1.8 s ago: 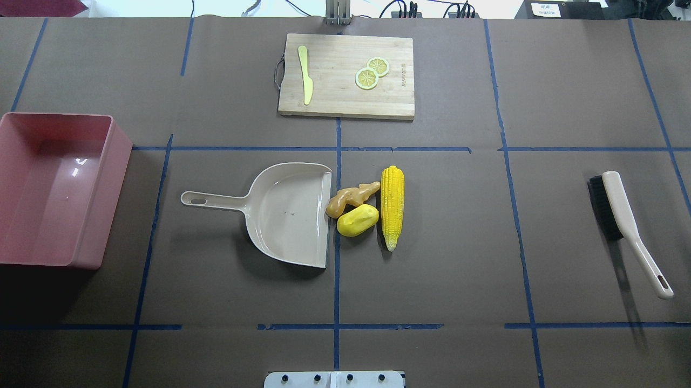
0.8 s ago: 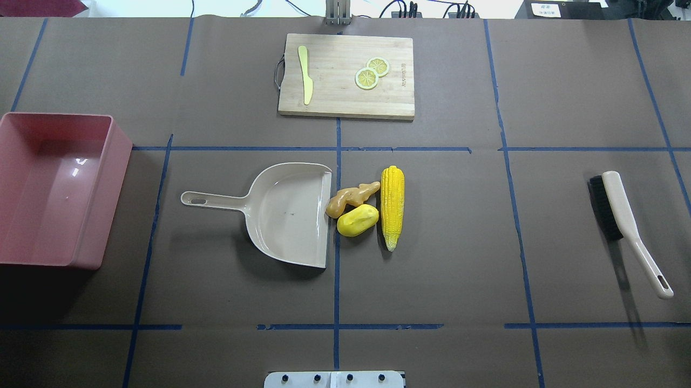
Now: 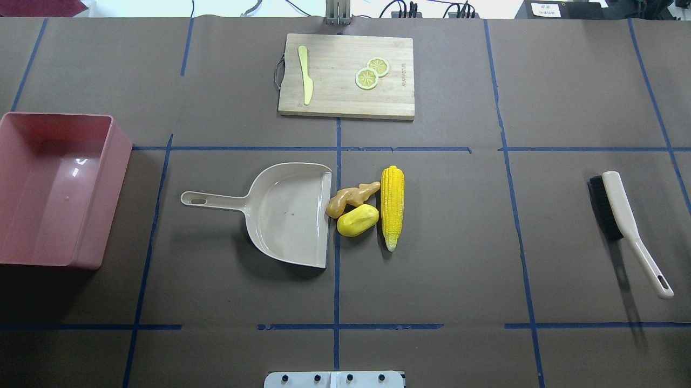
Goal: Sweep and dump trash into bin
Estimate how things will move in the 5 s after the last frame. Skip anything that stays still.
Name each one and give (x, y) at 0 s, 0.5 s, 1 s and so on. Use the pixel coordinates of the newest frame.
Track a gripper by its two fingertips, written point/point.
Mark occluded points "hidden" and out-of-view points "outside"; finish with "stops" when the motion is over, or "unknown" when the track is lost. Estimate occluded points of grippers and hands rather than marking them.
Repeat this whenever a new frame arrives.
hand brush with black bristles: (625, 224) (625, 224) (625, 224) (625, 224) (625, 224) (625, 224) (625, 224) (624, 224) (612, 218) (583, 207) (548, 202)
robot's left gripper: outside outside (15, 104)/(42, 119) (112, 123)/(131, 145) (164, 122)/(184, 148) (178, 130)/(198, 158) (180, 130)/(200, 158) (180, 131)/(199, 159) (182, 133)/(201, 162) (194, 137)/(198, 174) (205, 148)/(204, 187)
robot's right gripper: outside outside outside (682, 188)/outside (658, 223)/outside (645, 240)/(685, 240) (624, 255)/(663, 253) (615, 260)/(646, 258) (620, 257)/(631, 256) (582, 244)/(592, 242) (548, 240)/(558, 239)

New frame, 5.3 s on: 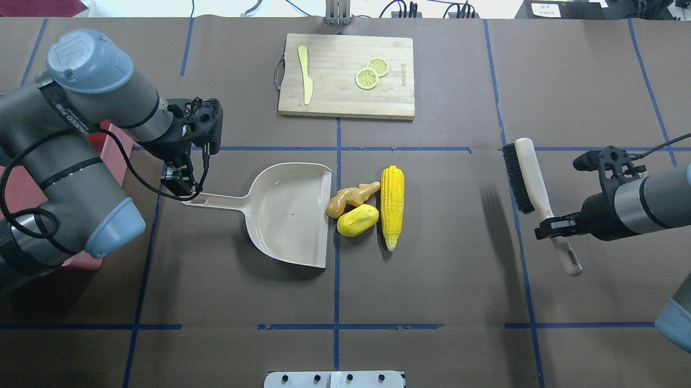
beige dustpan: (276, 212) (276, 212) (276, 212) (276, 212) (276, 212) (276, 212) (276, 212) (278, 207) (279, 203) (282, 200) (286, 198)
hand brush with black bristles: (537, 196) (533, 192) (532, 192) (531, 194) (527, 199) (522, 206) (520, 208) (510, 214) (490, 222) (467, 230) (444, 236)
robot's left gripper: (203, 150)/(199, 189) (204, 164)/(196, 206) (216, 184)/(208, 225) (224, 190)/(216, 230) (225, 188)/(218, 228) (228, 184)/(221, 221) (226, 191)/(222, 215) (224, 188)/(221, 205) (224, 187)/(221, 201) (224, 183)/(222, 197) (230, 181)/(228, 194)
robot's right gripper: (536, 234)/(547, 233) (531, 230)/(542, 229) (531, 230)/(542, 229) (531, 231)/(541, 230) (526, 236)/(537, 235) (520, 243)/(531, 242) (518, 244)/(529, 243) (508, 251)/(519, 250) (490, 263)/(501, 262) (462, 265)/(473, 266) (437, 271)/(448, 272)

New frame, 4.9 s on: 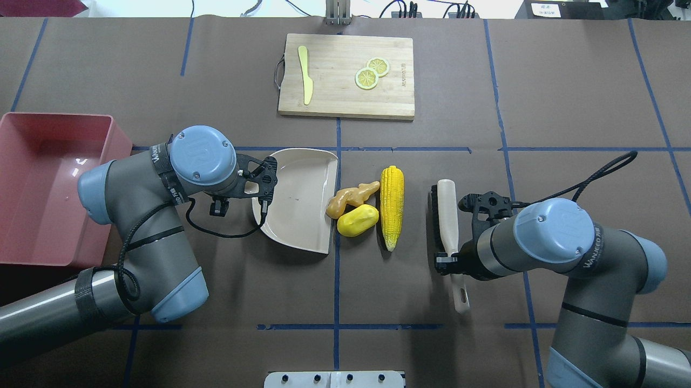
beige dustpan: (284, 198) (295, 198) (312, 203) (337, 204) (347, 200) (326, 178) (298, 151) (270, 124) (187, 98) (86, 86) (18, 90)
hand brush with black bristles: (449, 236) (427, 236) (401, 231) (390, 229) (397, 215) (439, 199) (489, 184) (539, 168) (553, 165) stops
yellow corn cob: (392, 206) (389, 206) (379, 204) (366, 201) (367, 199) (344, 175) (315, 147) (286, 119) (205, 93) (109, 81) (31, 86)
yellow lemon: (357, 220) (358, 222) (361, 232) (352, 231) (349, 224) (326, 203) (297, 177) (269, 152) (184, 126) (84, 112) (9, 116)
tan ginger root: (352, 197) (351, 198) (346, 203) (335, 201) (337, 192) (313, 170) (282, 145) (252, 120) (167, 95) (69, 85) (4, 80)
robot's left gripper: (228, 181)/(226, 195) (239, 181)/(237, 195) (255, 192)/(254, 206) (281, 196)/(281, 210) (292, 194)/(292, 207) (296, 187)/(297, 201) (276, 159)/(278, 174) (211, 134)/(213, 150) (118, 107)/(120, 123) (13, 94)/(13, 110) outside
robot's right gripper: (442, 271)/(453, 271) (418, 269)/(429, 270) (392, 264)/(404, 265) (379, 263)/(391, 264) (382, 254)/(394, 255) (419, 229)/(431, 232) (486, 207)/(499, 210) (539, 205)/(553, 206) (547, 205)/(560, 206) stops

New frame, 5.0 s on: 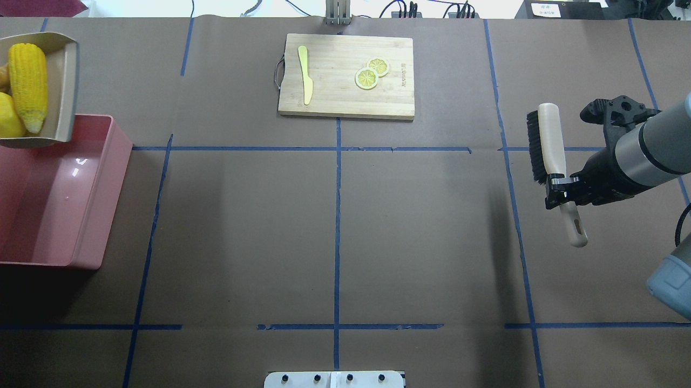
beige dustpan: (15, 91) (4, 96) (3, 90) (4, 98) (35, 105) (115, 113) (221, 176) (258, 214) (273, 224) (278, 226) (279, 226)
hand brush with black bristles: (553, 165) (554, 166) (555, 167) (553, 166) (553, 165) (555, 166) (554, 166) (553, 166) (553, 166) (554, 167) (567, 177)
yellow corn cob: (28, 86) (4, 90) (48, 142) (92, 184) (94, 181) (94, 181) (94, 181) (94, 181) (94, 181) (94, 181) hidden
yellow lemon: (5, 116) hidden hidden (49, 195) (30, 202) (30, 202) (30, 202) hidden (30, 202) (30, 202) hidden
tan ginger root: (1, 80) hidden hidden (58, 168) (74, 172) (73, 172) (73, 172) (73, 172) (73, 172) (73, 172) hidden
robot's left gripper: outside outside outside outside outside (54, 100)/(51, 116) (177, 175)/(173, 189) (211, 203)/(207, 217) (219, 211)/(217, 225) (227, 212)/(225, 226) (225, 204)/(223, 222)

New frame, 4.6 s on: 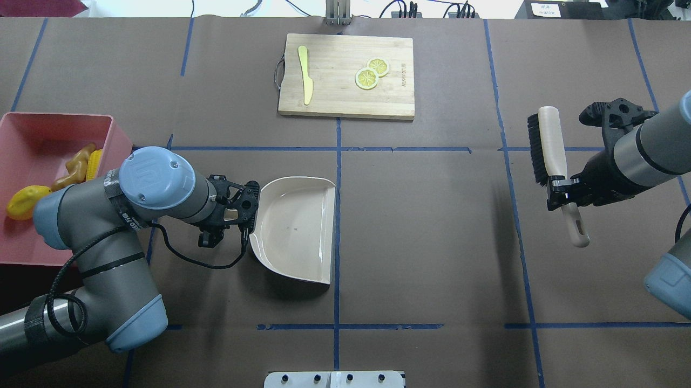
hand brush with black bristles: (554, 167) (570, 179) (587, 192) (622, 219) (636, 234) (640, 240) stops
robot's left gripper: (227, 212)/(225, 226) (224, 197)/(220, 222) (185, 159)/(179, 203) (110, 139)/(110, 185) (85, 134)/(87, 179) (82, 132)/(84, 177) (82, 132)/(84, 177) (19, 111)/(30, 154) outside outside outside
robot's right gripper: (548, 206)/(561, 207) (549, 206)/(562, 207) (584, 230)/(596, 230) (619, 254)/(631, 255) (636, 270)/(647, 270) (640, 274)/(651, 274) (635, 275)/(656, 275) (632, 262)/(670, 263) (666, 239)/outside outside outside

